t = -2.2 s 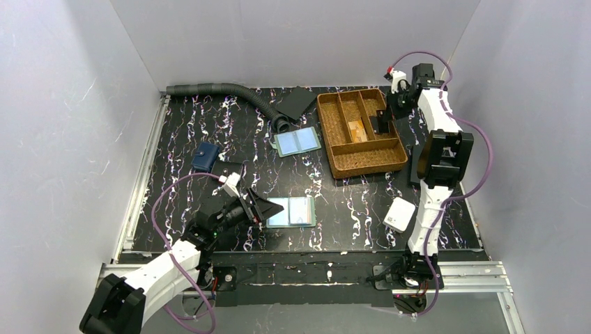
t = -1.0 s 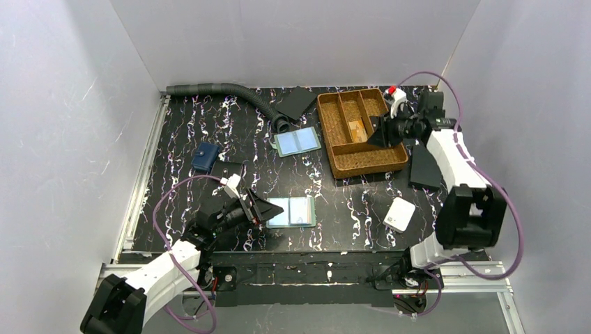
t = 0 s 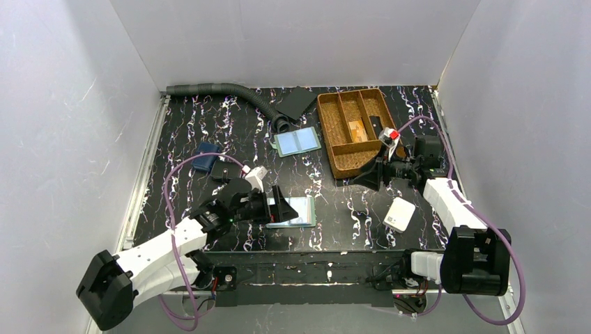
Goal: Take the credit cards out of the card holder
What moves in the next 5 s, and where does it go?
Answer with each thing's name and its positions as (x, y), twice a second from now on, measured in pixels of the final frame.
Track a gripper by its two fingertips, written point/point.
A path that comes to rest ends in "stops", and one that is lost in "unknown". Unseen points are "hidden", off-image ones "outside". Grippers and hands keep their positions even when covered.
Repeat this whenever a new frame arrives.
right gripper: (353, 181)/(358, 185) (342, 188)/(348, 191) (342, 189)/(348, 192) (342, 189)/(348, 192) (328, 196)/(334, 198) (313, 205)/(318, 206) (305, 207)/(310, 208) (297, 205)/(302, 206) (289, 201)/(293, 203) (292, 203)/(295, 204) (304, 200)/(307, 202)

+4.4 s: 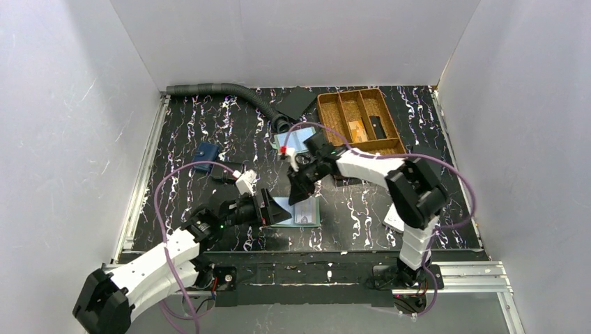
right gripper: (289, 203)/(293, 204) (302, 201)/(305, 202) (310, 200)/(313, 201) (310, 204)/(312, 205) stops

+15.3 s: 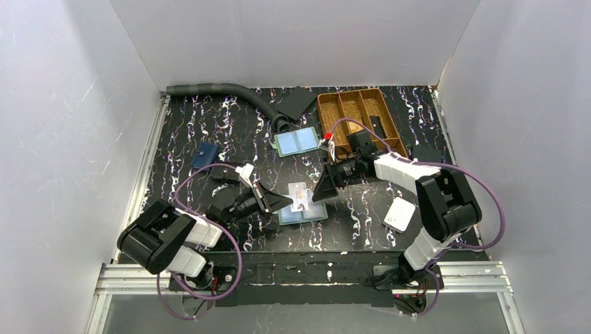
silver credit card: (298, 197) (305, 193) (307, 194) (317, 188) (346, 169) (367, 147) (366, 151) (368, 157) (368, 161) (365, 161) hidden
left gripper: (294, 200)/(292, 202) (300, 198)/(298, 200) (301, 198)/(298, 202) (298, 197)/(294, 201) (288, 201)/(284, 204) (288, 204)/(283, 208) stops
right gripper: (312, 198)/(316, 201) (309, 195)/(313, 198) (309, 194)/(312, 196) (319, 187)/(322, 188) (348, 168)/(351, 170) (369, 146)/(372, 149) (366, 149)/(369, 151) (365, 154)/(369, 155) (364, 154)/(373, 155) (362, 146)/(371, 148) (351, 176)/(359, 179)

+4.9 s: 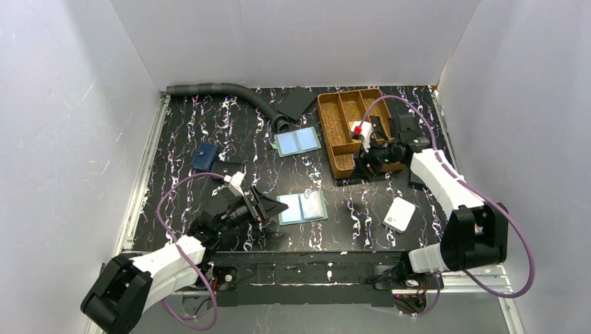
left gripper: (288, 206)/(284, 210) (303, 205)/(296, 208) (317, 204)/(305, 207) (322, 207)/(295, 209) (324, 209)/(293, 209) (321, 209)/(296, 209) (313, 211)/(295, 211) (300, 213)/(290, 214) (296, 214)/(290, 215) (299, 213)/(293, 214) (301, 212)/(296, 213)
right gripper: (352, 175)/(360, 179) (348, 177)/(356, 181) (345, 178)/(352, 183) (345, 178)/(352, 183) (345, 178)/(352, 183) (344, 179)/(350, 183) (334, 184)/(341, 187) (320, 191)/(325, 194) (313, 195)/(319, 196) stops

